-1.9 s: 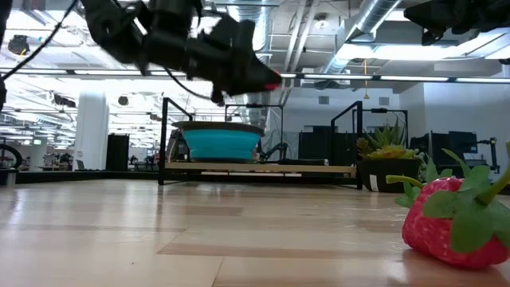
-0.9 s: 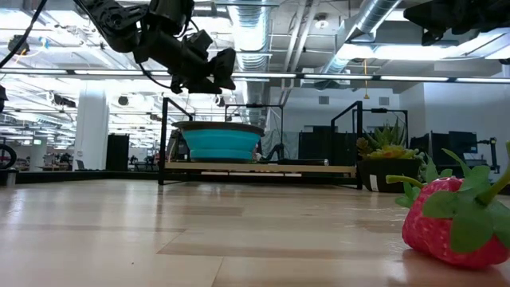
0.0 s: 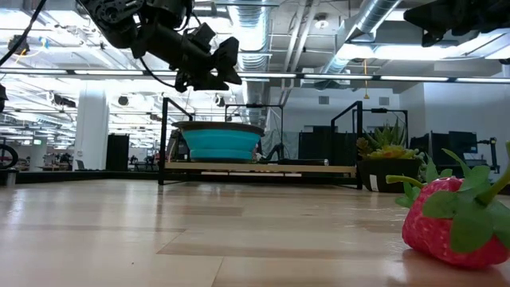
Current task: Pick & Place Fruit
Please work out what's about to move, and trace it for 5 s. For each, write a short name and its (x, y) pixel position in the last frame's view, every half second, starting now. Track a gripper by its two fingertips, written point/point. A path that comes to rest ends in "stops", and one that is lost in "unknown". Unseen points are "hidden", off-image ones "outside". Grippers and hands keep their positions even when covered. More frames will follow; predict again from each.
robot's left gripper: (229, 87)/(240, 82) (236, 81)/(241, 79) (246, 69)/(247, 68) (259, 39)/(259, 38) (253, 6)/(253, 5) outside outside (251, 10)/(252, 9) stops
robot's right gripper: (404, 17)/(404, 17) (404, 21)/(404, 21) (404, 20)/(404, 20) (403, 11)/(403, 11) (402, 7)/(402, 7) (400, 4)/(400, 4) (440, 0)/(440, 0) outside outside outside outside

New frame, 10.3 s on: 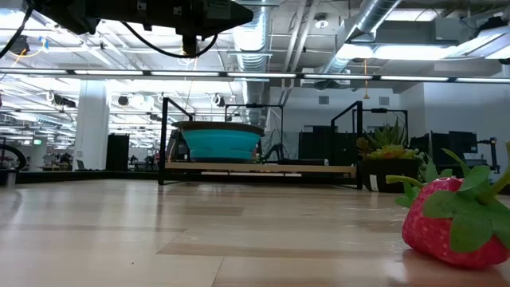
robot's left gripper: (252, 15)/(252, 15) (252, 15)/(252, 15) (252, 18)/(252, 18) (236, 54)/(236, 54) (238, 60)/(238, 59) (243, 74)/(243, 74) (275, 107)/(275, 107) (274, 108)/(273, 108) (276, 111)/(274, 110) (269, 122)/(258, 115) (264, 170)/(252, 167)
robot's right gripper: outside outside (428, 112)/(426, 113) (393, 108)/(393, 108) (384, 81)/(384, 81) (387, 82)/(387, 82) (397, 37)/(397, 37) (398, 13)/(398, 13) outside outside outside

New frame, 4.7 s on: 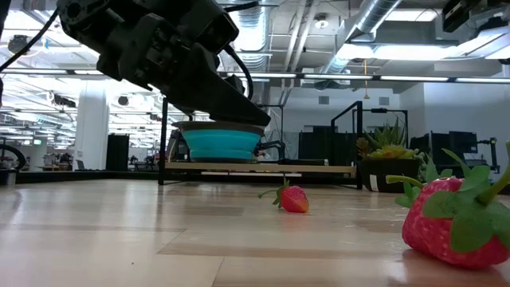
small red strawberry: (292, 199) (292, 199) (292, 199) (291, 199) (289, 200) (290, 199) (312, 178) (331, 159) (331, 90) (296, 85) (261, 79)
robot's left gripper: (268, 121)/(257, 114) (273, 177)/(261, 176) (270, 200)/(258, 201) (269, 197)/(264, 197) (259, 198)/(259, 198) (260, 196)/(260, 196) (281, 178)/(281, 178) (300, 160)/(300, 160) (305, 100)/(305, 100) (287, 57)/(287, 57) (249, 71)/(249, 71)

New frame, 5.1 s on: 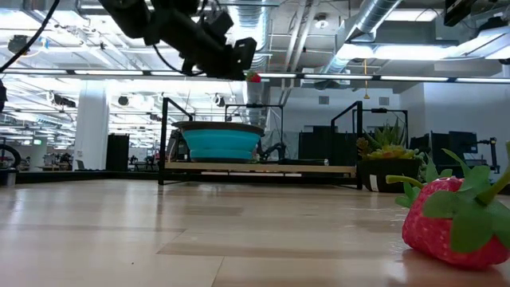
small red strawberry: (253, 78) (240, 91) (237, 99) hidden hidden hidden hidden hidden hidden hidden hidden
robot's left gripper: (244, 76)/(244, 76) (231, 91)/(231, 91) (228, 95)/(232, 95) (237, 91)/(241, 90) (250, 77)/(251, 77) (277, 48)/(277, 48) (292, 25)/(292, 25) (296, 2)/(297, 2) outside outside outside

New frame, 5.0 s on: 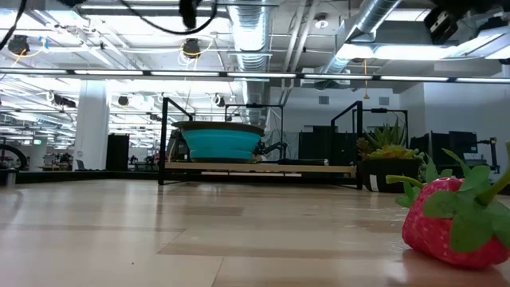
robot's right gripper: outside outside (411, 5)/(411, 5) outside outside outside outside outside outside outside outside

